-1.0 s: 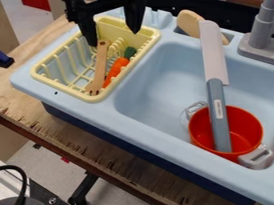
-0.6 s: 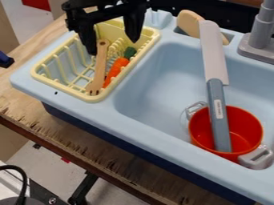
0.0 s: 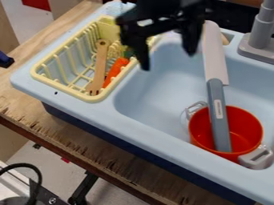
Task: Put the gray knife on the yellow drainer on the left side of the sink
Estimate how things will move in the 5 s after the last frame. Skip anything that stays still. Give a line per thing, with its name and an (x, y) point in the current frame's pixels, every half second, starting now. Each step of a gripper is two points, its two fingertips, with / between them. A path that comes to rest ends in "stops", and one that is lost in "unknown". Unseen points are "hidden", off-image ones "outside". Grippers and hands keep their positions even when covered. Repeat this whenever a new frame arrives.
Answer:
gray toy knife with blue-gray handle: (216, 84) (216, 84) (216, 84) (216, 84) (214, 84) (216, 71) (187, 57) (151, 46) (114, 34) (93, 37) (76, 44)
black robot gripper: (146, 70)/(191, 56) (187, 90)/(230, 77) (197, 105)/(238, 93) (206, 116)/(242, 106) (208, 111)/(233, 102) (213, 96)/(234, 88) (182, 78)/(203, 74) (142, 62)/(163, 63) (101, 45)/(122, 51) (76, 47)/(97, 56) (60, 53)/(77, 62)

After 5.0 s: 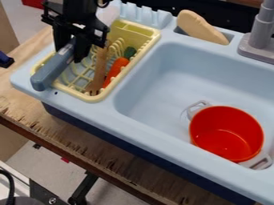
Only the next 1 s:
black robot gripper: (60, 53)/(77, 62) (60, 51)/(87, 61) (59, 36)/(99, 42)

